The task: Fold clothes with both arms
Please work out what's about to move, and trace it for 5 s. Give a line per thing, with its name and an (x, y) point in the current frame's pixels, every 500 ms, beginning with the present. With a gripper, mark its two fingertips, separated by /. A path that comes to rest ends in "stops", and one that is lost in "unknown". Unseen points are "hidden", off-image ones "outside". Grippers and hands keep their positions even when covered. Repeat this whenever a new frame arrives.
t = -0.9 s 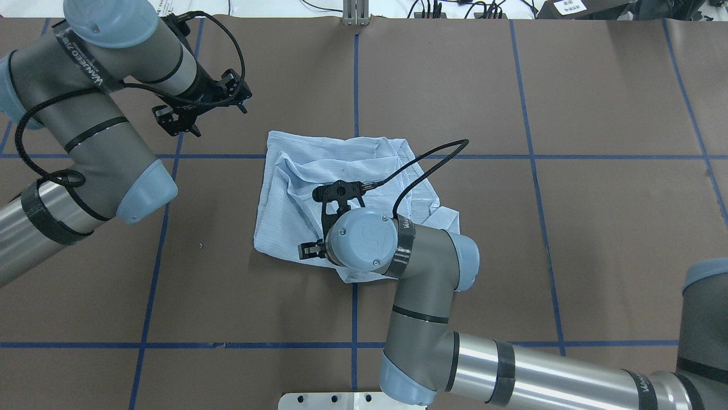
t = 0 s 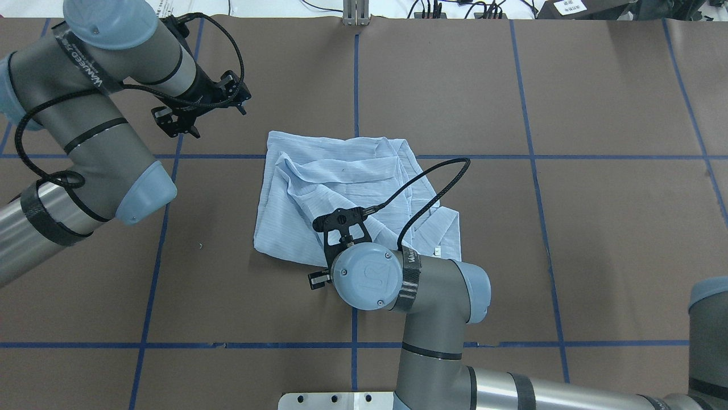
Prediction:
robot's left gripper: (199, 133)/(241, 112) (199, 133)/(241, 112) (200, 134)/(242, 113) (203, 133)/(244, 112) (206, 132)/(247, 110) (208, 131)/(250, 108) (204, 129)/(247, 108) (131, 108)/(179, 100) outside/(41, 93) outside outside
robot's right gripper: (328, 274)/(360, 265) (337, 274)/(353, 269) (346, 264)/(347, 264) (375, 198)/(375, 198) (411, 146)/(411, 146) (416, 131)/(416, 131) (412, 134)/(436, 123) (491, 113)/(529, 99) (621, 110)/(657, 94) (721, 122)/outside outside

